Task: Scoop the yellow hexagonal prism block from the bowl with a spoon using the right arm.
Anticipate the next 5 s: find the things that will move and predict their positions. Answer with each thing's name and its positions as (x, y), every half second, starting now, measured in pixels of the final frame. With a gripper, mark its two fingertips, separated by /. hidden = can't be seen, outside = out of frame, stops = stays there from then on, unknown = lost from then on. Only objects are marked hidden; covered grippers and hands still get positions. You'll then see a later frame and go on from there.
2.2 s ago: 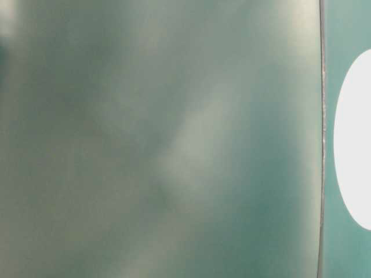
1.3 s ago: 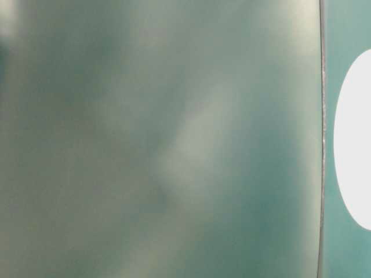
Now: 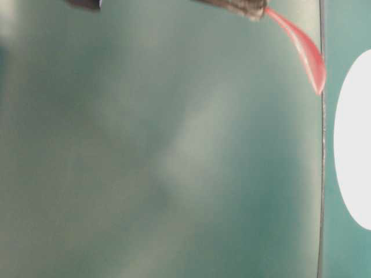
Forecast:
red plastic spoon: (285, 24) (310, 45) (335, 65) (351, 84) (358, 104) (339, 122) (301, 109) (305, 74) (348, 52) (362, 50) (368, 62)
robot's right gripper: (257, 1)/(255, 18) (300, 51)/(292, 64) (337, 71)/(325, 81) (350, 88)/(336, 95) (358, 103)/(342, 108) (353, 117)/(338, 120) (254, 101)/(250, 106) (270, 62)/(269, 70) (335, 46)/(327, 56) (354, 49)/(344, 58) (369, 66)/(356, 73)

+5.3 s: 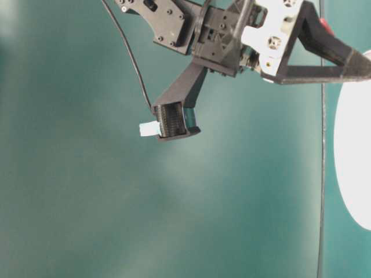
red plastic spoon: (368, 73) (368, 95) (361, 107) (316, 115) (268, 96) (295, 39) (297, 27) (301, 35) (320, 56) (346, 65) (360, 82)
robot's right gripper: outside/(361, 83) outside/(357, 104) (368, 110)/(353, 111) (300, 114)/(291, 116) (232, 94)/(231, 100) (274, 27)/(270, 42) (279, 7)/(276, 22) (282, 24)/(278, 36) (305, 43)/(298, 53) (336, 65)/(325, 72) (352, 87)/(339, 91)

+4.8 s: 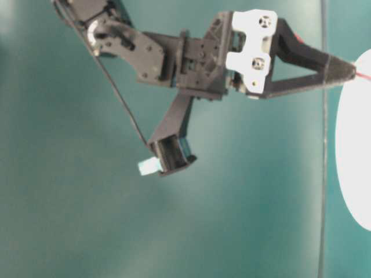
red plastic spoon: (358, 75) (362, 95) (364, 120) (368, 110) (366, 119) (335, 131) (289, 119) (279, 117) (270, 115) (261, 113) (251, 113)
yellow hexagonal block: hidden hidden hidden hidden hidden (346, 181) (297, 171) (288, 169) (278, 166) (268, 164) (258, 163)
white bowl: (356, 139) (356, 139) (354, 145) (355, 149) stops
robot's right gripper: (352, 77)/(339, 83) (358, 101)/(344, 103) (364, 130)/(348, 129) outside/(362, 132) (370, 127)/(352, 126) (323, 124)/(312, 124) (272, 110)/(266, 113) (250, 101)/(246, 106) (252, 99)/(246, 104) (244, 105)/(237, 110) (230, 100)/(221, 107)

